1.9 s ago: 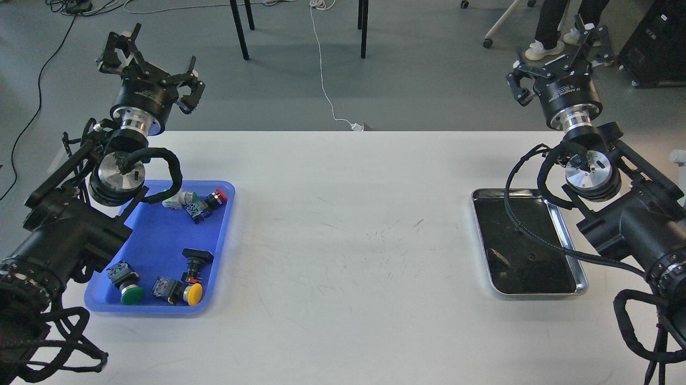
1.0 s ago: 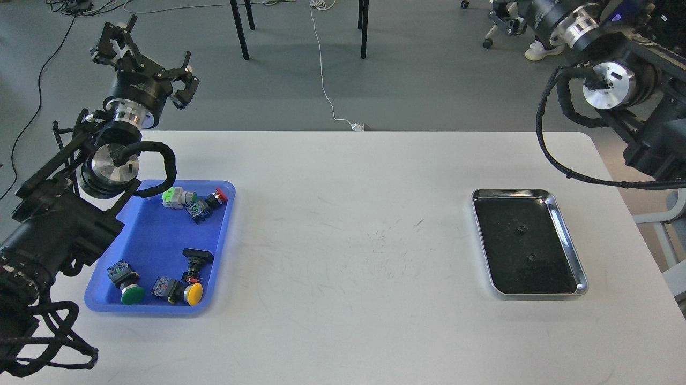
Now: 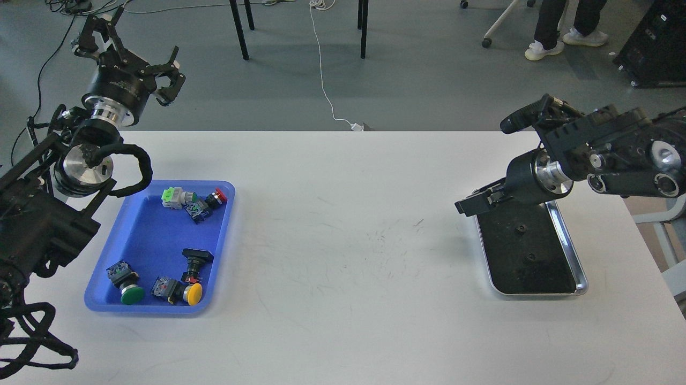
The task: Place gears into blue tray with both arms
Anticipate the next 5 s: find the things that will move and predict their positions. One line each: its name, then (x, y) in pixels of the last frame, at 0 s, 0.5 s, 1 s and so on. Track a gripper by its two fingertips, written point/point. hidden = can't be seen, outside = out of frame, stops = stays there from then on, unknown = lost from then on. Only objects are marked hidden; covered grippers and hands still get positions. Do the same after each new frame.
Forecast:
small black gear: (532, 258) hidden (532, 258) (532, 258) (526, 253) (479, 237) (396, 256) (351, 262) stops
robot's left gripper: (120, 11)/(172, 45) (122, 13)/(174, 47) (119, 13)/(171, 46) (119, 12)/(171, 46) (112, 10)/(165, 44) (102, 6)/(156, 41) (100, 5)/(154, 40) (99, 7)/(153, 42) (86, 6)/(140, 42) outside/(216, 45) (361, 119)/(331, 119)
robot's right gripper: (456, 202)/(488, 186) (518, 255)/(540, 241) (527, 255)/(546, 243) (524, 260)/(537, 252) (528, 261)/(535, 258) (455, 207)/(461, 203) (354, 254)/(360, 250) (350, 265)/(360, 259) (329, 255)/(359, 240) (407, 76)/(420, 108) (572, 54)/(533, 97)

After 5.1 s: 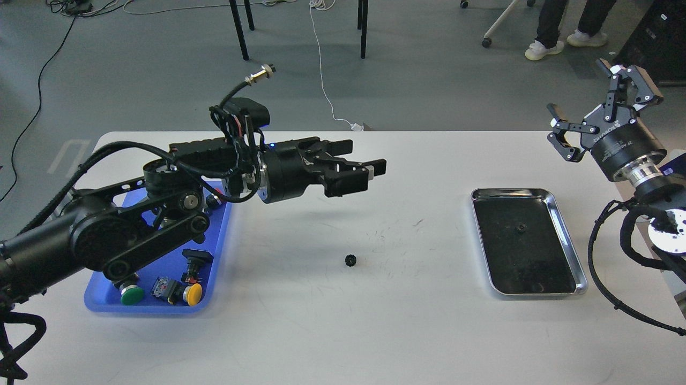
small black gear: (352, 260) (352, 260) (352, 260) (352, 260) (290, 205) hidden (152, 233) stops
robot's left gripper: (383, 155)/(353, 141) (370, 260)/(355, 230) (371, 272)/(357, 250) (356, 264)/(354, 261) (305, 206)/(302, 203) (150, 218)/(145, 215) (165, 232)/(142, 221) (155, 144)/(124, 148) (156, 20)/(173, 66) outside/(173, 41) (121, 7)/(170, 50)
robot's right gripper: (598, 60)/(552, 100) (625, 107)/(570, 139) (643, 96)/(583, 127) (647, 95)/(586, 126) (652, 94)/(591, 125) (653, 91)/(591, 122) (656, 88)/(593, 120) (682, 74)/(617, 110) outside/(601, 49) (467, 121)/(496, 129) (502, 218)/(534, 200)

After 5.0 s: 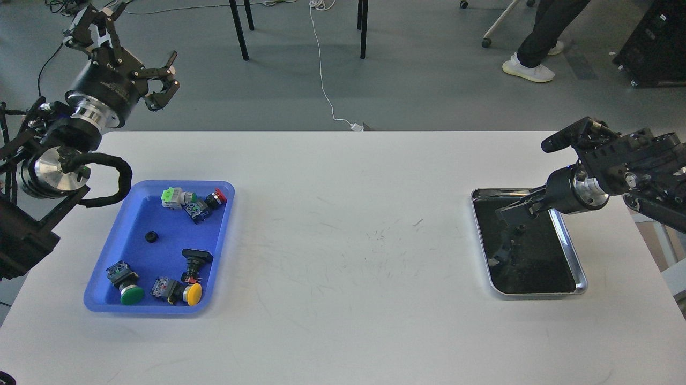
small black gear: (521, 228) (521, 228) (521, 228) (521, 228) (521, 228) (521, 228) (503, 209) (398, 209) (348, 238) (349, 247) (349, 252)
robot's left gripper: (120, 8)/(169, 50) (108, 4)/(159, 47) (103, 6)/(154, 49) (98, 4)/(149, 48) (91, 2)/(143, 46) (92, 3)/(143, 46) outside/(134, 41) outside/(130, 40) outside/(116, 36) outside/(104, 32) outside/(109, 34)
robot's right gripper: (503, 219)/(534, 201) (497, 228)/(520, 212) (510, 231)/(527, 220) (515, 231)/(528, 222) (519, 233)/(529, 226) (521, 231)/(526, 227) (498, 210)/(502, 207) (401, 207)/(405, 203) (345, 253)/(348, 248) (345, 263)/(351, 255) (347, 262)/(365, 238)

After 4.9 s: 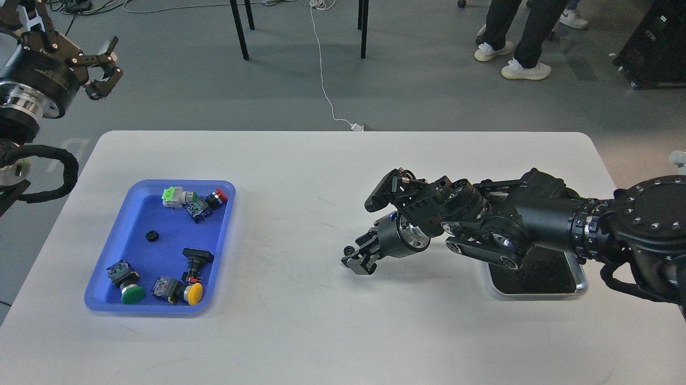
small black gear: (349, 252) (349, 252) (349, 252) (349, 252) hidden (349, 252) (349, 252) (298, 228) (245, 204) (199, 237) hidden
robot's left gripper: outside/(109, 34) outside/(124, 26) (235, 8)/(239, 52) (371, 170)/(342, 152) (375, 243)/(358, 220) (390, 264)/(373, 241) (368, 255)/(356, 239) (354, 250)/(350, 245) (260, 195)/(255, 190) (205, 237)/(198, 232) (206, 223)/(175, 208)
robot's right gripper: (347, 268)/(363, 245) (347, 163)/(375, 155) (495, 68)/(497, 104) (558, 94)/(542, 135) (566, 95)/(540, 136) (579, 122)/(549, 163) (578, 119)/(546, 160) (582, 107)/(547, 148) (586, 97)/(549, 138) (572, 97)/(536, 138) (575, 86)/(538, 127)

